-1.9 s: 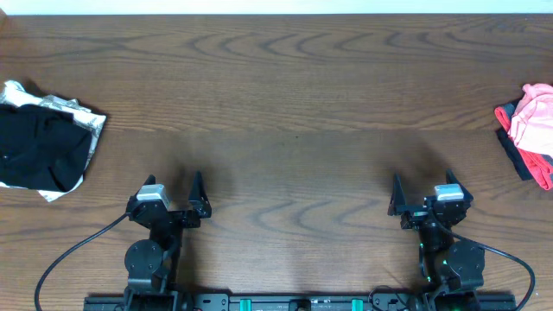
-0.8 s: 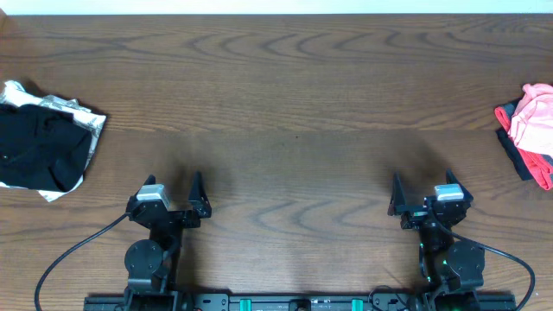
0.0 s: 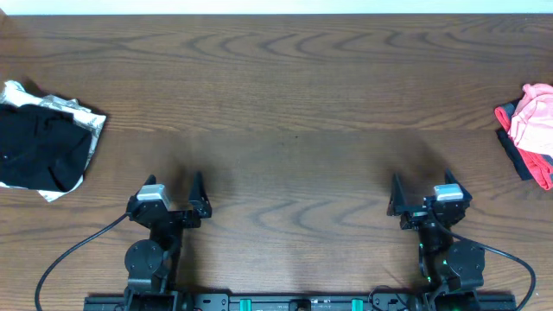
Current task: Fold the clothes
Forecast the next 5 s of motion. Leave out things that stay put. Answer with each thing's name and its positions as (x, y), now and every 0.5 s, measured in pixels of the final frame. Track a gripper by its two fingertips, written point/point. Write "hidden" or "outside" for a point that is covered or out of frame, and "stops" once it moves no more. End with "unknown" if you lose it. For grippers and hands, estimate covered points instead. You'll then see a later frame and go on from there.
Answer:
pink printed T-shirt: (537, 120) (537, 120) (537, 120) (537, 120) (537, 120) (537, 120) (537, 120) (522, 110) (497, 94) (472, 78) (441, 61)
robot's left gripper: (155, 177)/(198, 176) (158, 182)/(202, 182) (160, 184)/(204, 180) (164, 182)/(208, 178) stops
robot's right gripper: (394, 175)/(442, 170) (415, 171)/(464, 175) (422, 148)/(471, 153) (490, 120)/(538, 136) (525, 124)/outside (524, 124)/(549, 137) (519, 132)/(543, 144) (533, 138)/(533, 138) outside (541, 33)/(541, 33) (482, 12)/(482, 12)

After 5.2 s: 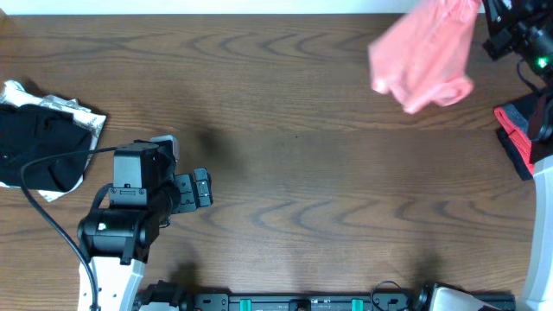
pink printed T-shirt: (426, 54) (384, 81) (369, 107) (409, 116) (414, 114) (409, 108) (412, 112) (412, 113) (414, 114) stops
robot's left gripper: (165, 182)/(208, 178) (166, 182)/(209, 177) (166, 181)/(209, 176) (166, 176)/(210, 172) (199, 111)/(234, 111) (296, 120)/(328, 129) (331, 102)/(359, 125) (351, 100)/(374, 126) (361, 102)/(372, 115) (373, 115)/(384, 131) (379, 125)/(380, 126)
robot's right gripper: outside outside (434, 25)/(434, 25) (512, 49)/(512, 49) (460, 32)/(460, 32) (465, 47)/(465, 47) (478, 55)/(478, 55) (477, 59)/(477, 59) stops

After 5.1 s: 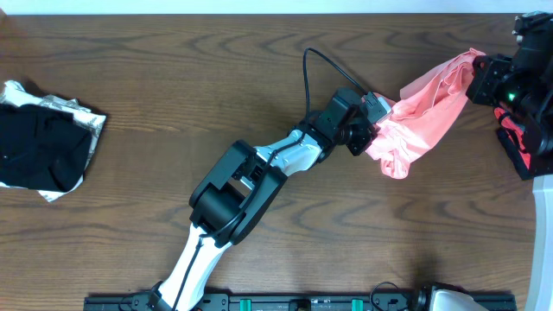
pink printed T-shirt: (417, 114) (405, 112) (334, 88) (346, 111) (346, 107) (346, 104) (348, 144) (340, 146) stops
robot's left gripper: (380, 126)/(381, 127) (340, 97)/(340, 98) (266, 56)/(267, 57) (240, 73)/(241, 74) (239, 21)/(240, 21) (266, 115)/(267, 116) (262, 166)/(280, 172) (245, 125)/(265, 133) (236, 114)/(255, 121) (246, 130)/(263, 136) (242, 141)/(259, 147)
robot's right gripper: (477, 60)/(477, 60) (480, 59)/(480, 59) (478, 64)/(478, 64) (459, 84)/(459, 84) (462, 34)/(462, 34) (473, 119)/(476, 120) (488, 139)/(496, 142) (434, 134)/(434, 134) (380, 164)/(380, 164) (380, 169)/(380, 169) (379, 182)/(379, 182)

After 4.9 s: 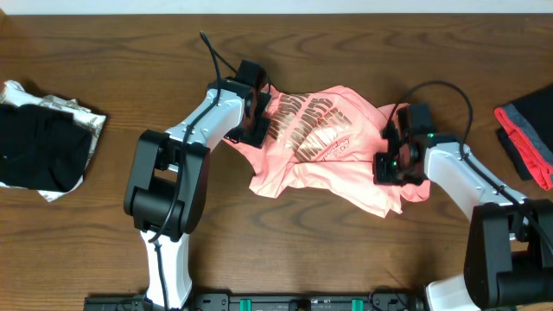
pink printed T-shirt: (337, 145) (343, 151) (355, 161) (356, 162) (357, 164) (356, 168) (353, 173) (351, 177) (349, 178) stops
robot's left gripper: (244, 136)/(261, 142) (232, 167)/(250, 172) (227, 186)/(244, 188) (239, 155)/(258, 158) (254, 165)/(256, 165) (230, 179)/(230, 179) (212, 189)/(213, 189) (213, 189)/(221, 187) (231, 136)/(249, 136) (256, 140)/(275, 143) (263, 148)/(264, 148)
robot's right gripper: (379, 178)/(379, 178) (396, 182)/(398, 182) (445, 186)/(446, 186) (444, 186)/(445, 186) (444, 186)/(445, 186) (445, 186)/(445, 186) (442, 192)/(445, 193) (432, 183)/(444, 189) (438, 141)/(460, 151) (436, 145)/(459, 155) (437, 145)/(458, 155)

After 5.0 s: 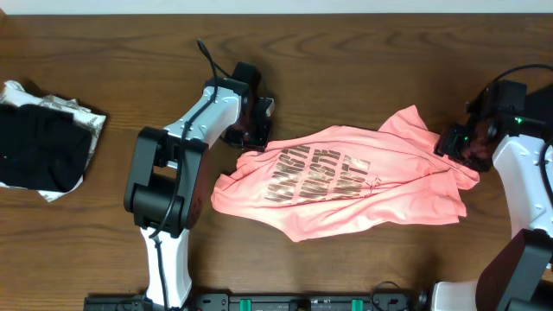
pink printed T-shirt: (347, 180) (334, 171) (309, 162) (309, 162) (309, 160) (308, 156) (308, 153) (313, 148) (323, 142) (327, 139) (327, 139)
robot's left gripper: (263, 147)/(264, 148) (240, 96)/(240, 96) (234, 100)/(235, 100) (230, 101)/(231, 101) (230, 102)/(231, 102) (230, 102)/(231, 102) (231, 93)/(232, 93) (232, 81)/(237, 81) (235, 88)/(239, 88) (229, 70)/(248, 71) (244, 88)/(262, 88)
robot's right gripper: (437, 145)/(458, 155) (437, 145)/(457, 154) (432, 135)/(451, 142) (384, 87)/(403, 86) (368, 100)/(390, 99) (368, 104)/(378, 103) (388, 98)/(388, 98) (420, 85)/(420, 85) (435, 88)/(435, 88) (431, 99)/(431, 99) (428, 107)/(428, 107)

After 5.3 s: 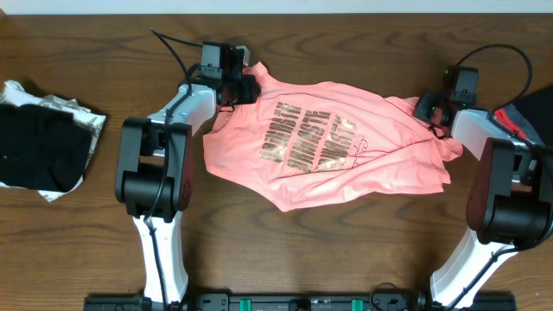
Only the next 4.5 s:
robot's left gripper: (250, 88)/(258, 87) (228, 39)/(229, 39) (224, 67)/(240, 65) (221, 132)/(237, 128) (207, 161)/(226, 158) (207, 174)/(225, 170) (208, 171)/(226, 168) (208, 171)/(226, 167) (208, 171)/(226, 167) (207, 176)/(225, 172)
robot's right gripper: (428, 108)/(428, 108) (440, 77)/(440, 77) (444, 80)/(445, 81) (442, 133)/(469, 146) (440, 154)/(462, 162) (424, 166)/(446, 172) (423, 161)/(445, 167) (423, 159)/(446, 163) (433, 165)/(433, 165) (430, 168)/(430, 168)

